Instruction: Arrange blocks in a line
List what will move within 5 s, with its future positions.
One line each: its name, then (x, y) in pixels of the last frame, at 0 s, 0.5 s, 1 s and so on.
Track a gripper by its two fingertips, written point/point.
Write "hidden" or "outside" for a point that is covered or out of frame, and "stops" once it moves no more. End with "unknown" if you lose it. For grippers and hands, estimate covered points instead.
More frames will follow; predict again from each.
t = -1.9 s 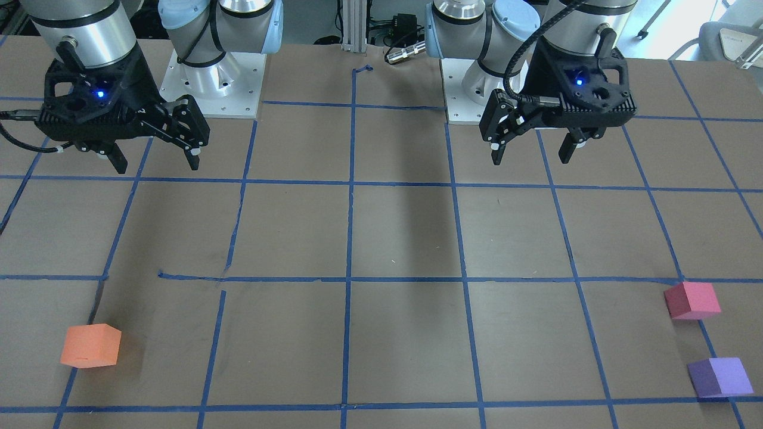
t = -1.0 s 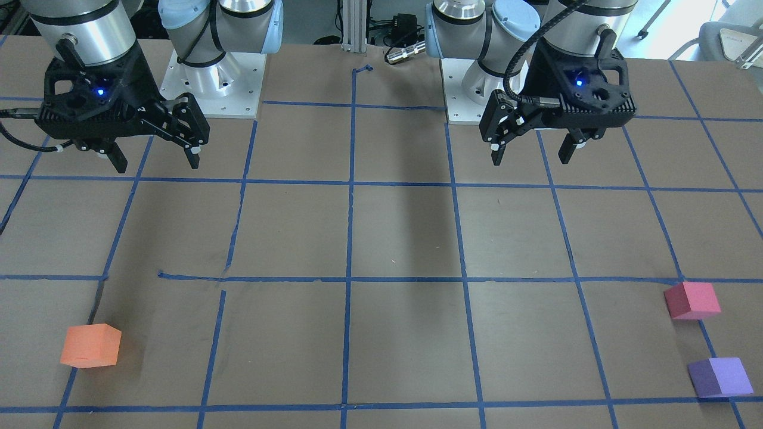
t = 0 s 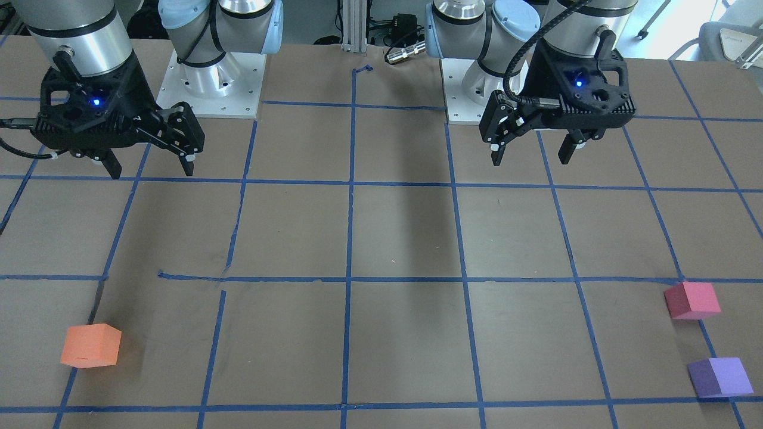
orange block: (92, 346) (92, 346) (92, 346) (91, 346) (91, 346) (108, 342) (163, 331) (217, 319) (271, 311) (323, 311) (371, 311)
robot's right gripper: (188, 172)/(122, 174) (131, 221)/(67, 221) (94, 290)/(31, 291) (85, 338)/(25, 341) (105, 351)/(52, 354) (117, 351)/(68, 355) (112, 347)/(80, 349) (160, 331)/(125, 332) (312, 312)/(280, 309) (372, 310)/(343, 306) (382, 313)/(353, 309)

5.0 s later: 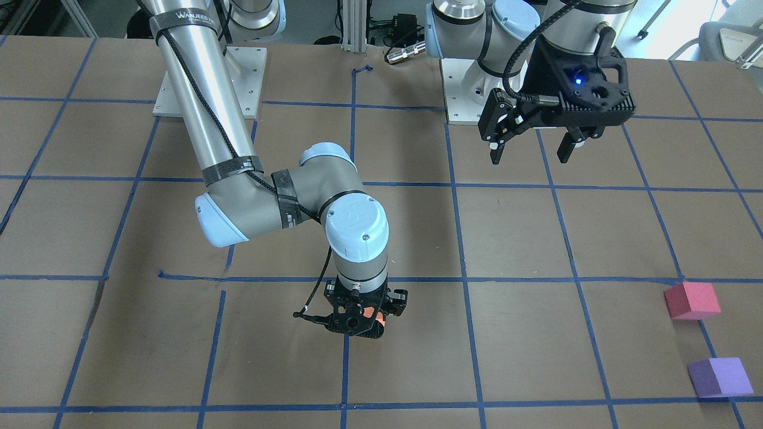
orange block: (371, 311) (371, 311) (371, 311) (371, 311) (371, 311) (371, 311) (371, 311) (371, 312) (403, 321) (459, 337) (581, 348)
robot's left gripper: (556, 159)/(495, 161) (557, 158)/(496, 159) (547, 162)/(487, 163) (541, 183)/(483, 184) (523, 276)/(469, 280) (439, 315)/(387, 312) (398, 320)/(352, 309) (391, 319)/(349, 304) (386, 319)/(354, 309) (432, 335)/(403, 332) (595, 345)/(564, 350)
robot's right gripper: (382, 313)/(353, 309) (390, 315)/(347, 308) (374, 290)/(325, 285) (295, 228)/(238, 225) (188, 187)/(121, 190) (118, 189)/(38, 202) (66, 201)/outside (41, 202)/outside (66, 193)/outside (131, 177)/(56, 177) (176, 167)/(108, 168)

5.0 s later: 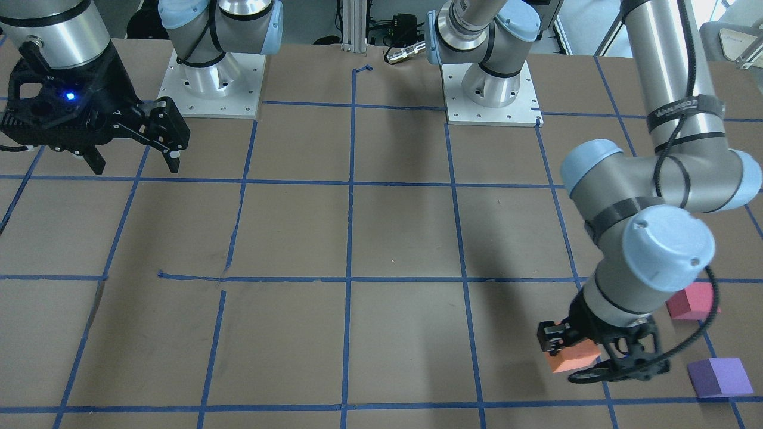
orange block: (571, 349) (687, 339) (713, 340) (729, 341) (726, 340) (726, 338) (725, 337) (725, 335) (720, 333) (713, 331) (711, 333)
robot's left gripper: (581, 346)/(551, 350) (704, 337)/(674, 341) (744, 339)/(716, 342) (745, 343)/(718, 345) (738, 342)/(711, 343) (733, 344)/(706, 343) (742, 341)/(714, 341) (738, 337)/(711, 337) (729, 332)/(702, 333) (725, 333)/(699, 333) (722, 334)/(696, 334)
robot's right gripper: (173, 167)/(105, 169) (204, 148)/(143, 151) (197, 141)/(136, 139) stops

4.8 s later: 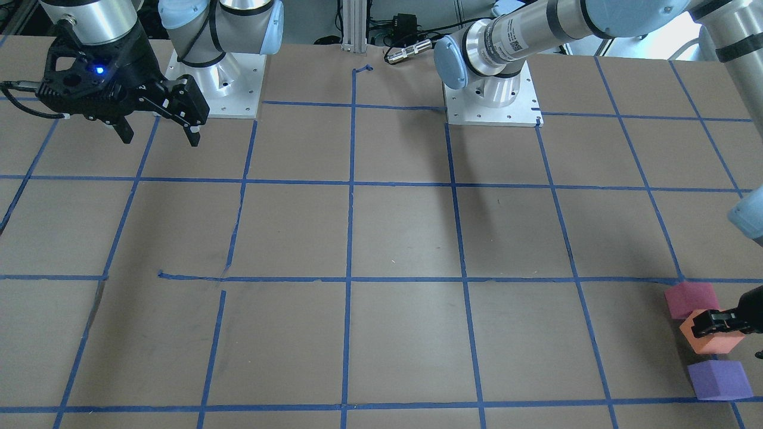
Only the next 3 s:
robot's left gripper: (723, 334)/(697, 334) (719, 336)/(694, 335) (722, 339)/(691, 338) (743, 339)/(701, 337) outside/(734, 306) outside/(708, 211) (602, 176)/(545, 184)

